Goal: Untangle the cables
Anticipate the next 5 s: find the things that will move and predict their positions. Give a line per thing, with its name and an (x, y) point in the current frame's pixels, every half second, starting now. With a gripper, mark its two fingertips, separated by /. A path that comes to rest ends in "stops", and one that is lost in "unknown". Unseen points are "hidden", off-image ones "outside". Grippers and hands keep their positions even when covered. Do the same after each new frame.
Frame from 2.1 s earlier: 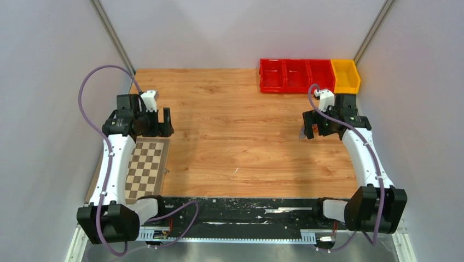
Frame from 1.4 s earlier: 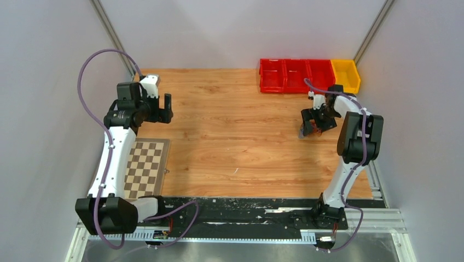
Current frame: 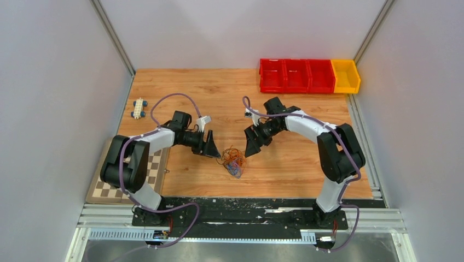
orange cable: (233, 158) (237, 156) (259, 144) (289, 134) (296, 135) (291, 125) (273, 128) (254, 134) (249, 132) (243, 127) (203, 141)
long brown cable: (229, 158) (232, 155) (232, 141) (224, 125) (220, 122) (227, 121) (229, 131) (228, 141) (222, 138) (212, 135) (197, 133)
blue cable: (233, 169) (239, 165) (265, 153) (298, 143) (307, 139) (296, 128) (274, 131) (252, 137) (241, 135) (221, 134) (199, 139)
pink cable: (235, 168) (241, 165) (267, 153) (300, 142) (308, 138) (297, 127) (275, 131) (254, 137) (242, 135) (224, 133) (202, 137)
short dark cable: (231, 162) (235, 160) (259, 150) (295, 142) (305, 138) (295, 127) (272, 131) (249, 137) (237, 135) (218, 135) (197, 140)
robot's left gripper: (213, 156)/(221, 157) (228, 162)/(231, 162) (202, 134)/(202, 134) (161, 114)/(161, 114) (141, 111)/(141, 111) (154, 110)/(154, 110) (193, 116)/(204, 125) (249, 122)/(257, 128) (250, 132)/(250, 132) (219, 126)/(219, 126) (195, 131)/(195, 131)
robot's right gripper: (245, 156)/(253, 149) (239, 164)/(242, 162) (276, 139)/(276, 138) (304, 136)/(305, 135) (316, 134)/(316, 134) (301, 122)/(301, 122) (274, 127)/(274, 127) (257, 129)/(257, 129) (261, 124)/(261, 123) (293, 118)/(293, 118) (318, 116)/(324, 115)

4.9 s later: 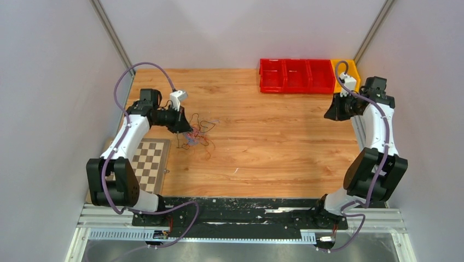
orange cable: (199, 139) (223, 152) (225, 156) (225, 156) (233, 158) (217, 149) (225, 144) (214, 127) (199, 110) (195, 114) (204, 121)
long brown cable: (195, 130) (210, 147) (212, 147) (212, 148) (215, 150) (207, 141) (215, 141) (213, 135) (197, 122) (195, 124) (200, 129)
blue cable: (194, 136) (224, 155) (225, 162) (227, 163) (226, 162) (213, 153) (225, 150) (214, 135) (214, 124) (217, 126) (211, 133)
pink cable: (198, 134) (227, 153) (230, 162) (230, 163) (228, 161) (221, 152) (234, 154) (238, 142) (272, 132) (305, 135) (303, 135)
short dark cable: (193, 138) (222, 154) (221, 160) (221, 161) (223, 162) (209, 154) (220, 146) (216, 135) (199, 121) (197, 124) (203, 129)
robot's left gripper: (193, 130)/(193, 130) (209, 130)/(215, 135) (209, 154)/(216, 155) (217, 161)/(224, 162) (224, 160)/(224, 160) (208, 152)/(208, 152) (224, 143)/(224, 143) (213, 136)/(213, 136) (193, 117)/(193, 117) (194, 127)/(194, 127) (208, 131)/(208, 131)
robot's right gripper: (323, 116)/(324, 116) (277, 135)/(287, 127) (244, 154)/(251, 146) (227, 162)/(231, 158) (230, 156)/(230, 156) (265, 139)/(269, 137) (230, 151)/(237, 141) (258, 145)/(258, 145) (294, 130)/(294, 129) (300, 130)/(300, 130) (296, 128)/(308, 126)

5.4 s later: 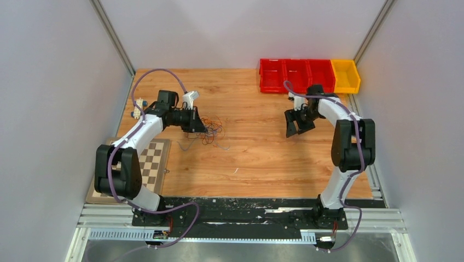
orange cable: (212, 127) (212, 124) (224, 123) (231, 122) (253, 118) (245, 149) (248, 151) (249, 149) (242, 147) (230, 146) (229, 145)
long brown cable: (205, 133) (200, 128) (206, 128) (210, 128) (226, 129) (235, 145) (238, 147) (239, 145) (232, 144) (218, 141) (218, 140)
blue cable: (205, 138) (205, 135) (217, 134) (227, 135) (256, 134) (257, 155) (257, 156) (255, 158) (273, 129) (317, 66) (330, 60)
pink cable: (301, 134) (317, 106) hidden hidden hidden (346, 77) stops
short dark cable: (208, 134) (210, 130) (220, 130) (227, 128) (244, 125) (239, 152) (241, 153) (241, 151) (234, 149) (221, 148) (220, 148)
robot's left gripper: (208, 131)/(208, 131) (212, 126)/(212, 126) (222, 126)/(222, 126) (227, 130)/(227, 130) (239, 122)/(240, 123) (215, 147)/(222, 148) (227, 149)/(235, 149) (230, 152)/(238, 151) (226, 153)/(226, 153) (212, 153)/(212, 153) (212, 153)/(212, 153)
robot's right gripper: (287, 136)/(297, 134) (315, 102)/(315, 102) (350, 66)/(351, 66) (341, 61)/(361, 60) (321, 77)/(339, 72) (274, 140)/(283, 134) (263, 149)/(267, 139) (261, 145)/(261, 144) (274, 112)/(274, 112) (329, 51)/(329, 51) (339, 48)/(339, 48)

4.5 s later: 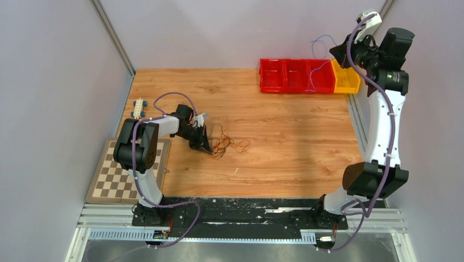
orange cable: (229, 145) (229, 145) (229, 144) (229, 144) (229, 144) (229, 144) (229, 144) (237, 144) (242, 145) (240, 151) (240, 151)
long brown cable: (218, 140) (218, 140) (217, 138) (217, 138) (217, 138) (217, 138) (217, 138) (225, 143) (230, 145) (225, 147) (223, 145)
blue cable: (320, 62) (331, 60) (330, 60) (330, 56) (334, 47) (327, 57) (321, 67) (324, 84) (328, 89) stops
short dark cable: (220, 148) (220, 148) (219, 146) (219, 146) (219, 146) (219, 146) (219, 146) (229, 148) (232, 149) (228, 153) (228, 153)
robot's left gripper: (212, 153)/(212, 153) (212, 152)/(212, 152) (212, 146)/(212, 146) (211, 148)/(211, 148) (211, 148)/(211, 148) (211, 148)/(211, 148) (211, 148)/(211, 148) (222, 149)/(222, 149) (219, 150)/(223, 149) (207, 140)/(213, 138) (211, 126)/(220, 126)
robot's right gripper: (331, 50)/(331, 50) (339, 48)/(340, 48) (339, 50)/(339, 50) (341, 46)/(342, 46) (346, 35)/(346, 35) (339, 45)/(339, 45) (325, 60)/(328, 60) (318, 69)/(337, 68) (276, 112)/(287, 106) (248, 148)/(256, 141) (244, 149)/(252, 144)

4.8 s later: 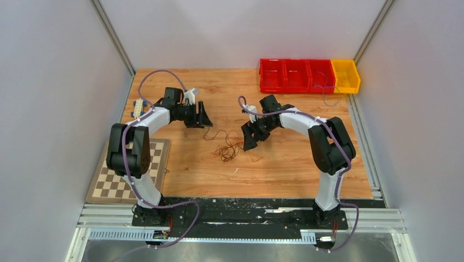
orange cable: (240, 151) (240, 151) (242, 148) (249, 146) (254, 150) (253, 155) stops
long brown cable: (223, 145) (223, 146) (217, 131) (203, 94) (176, 53) (151, 45) (203, 78) (224, 101) (234, 97) (221, 104) (233, 97)
short dark cable: (228, 153) (228, 153) (233, 147) (245, 144) (253, 147) (252, 152) stops
robot's left gripper: (205, 127)/(213, 125) (220, 134)/(225, 134) (208, 114)/(208, 114) (173, 48)/(173, 48) (152, 4)/(152, 4) outside (198, 46)/(198, 46) (232, 62)/(232, 62) (235, 59)/(235, 59) stops
robot's right gripper: (244, 149)/(253, 142) (240, 145)/(250, 139) (244, 144)/(245, 144) (256, 148)/(256, 148) (259, 150)/(259, 149) (260, 154)/(265, 149) (253, 113)/(263, 96) (230, 81)/(243, 63) (227, 71)/(228, 69) (225, 86)/(235, 70) (225, 81)/(239, 61)

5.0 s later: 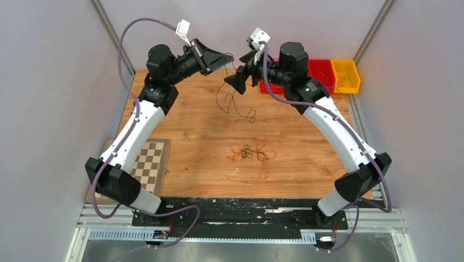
long brown cable: (234, 96) (221, 97) (240, 100) (244, 93) (281, 52) (294, 45) (297, 57) (295, 72) (295, 76) stops
robot's left gripper: (233, 57)/(233, 57) (232, 55)/(232, 55) (235, 58)/(235, 58) (231, 60)/(233, 55) (199, 57)/(210, 54) (194, 67)/(208, 65) (191, 75)/(205, 72) (192, 75)/(205, 71) (193, 78)/(206, 74) (194, 82)/(207, 78) (194, 84)/(207, 80)
robot's right gripper: (224, 80)/(239, 60) (217, 76)/(230, 61) (224, 71)/(230, 64) (233, 68)/(234, 68) (283, 27)/(284, 27) (299, 24)/(300, 24) (305, 34)/(305, 34) (297, 47)/(310, 43) (318, 57)/(335, 53) (325, 93)/(337, 91) (321, 103)/(331, 102)

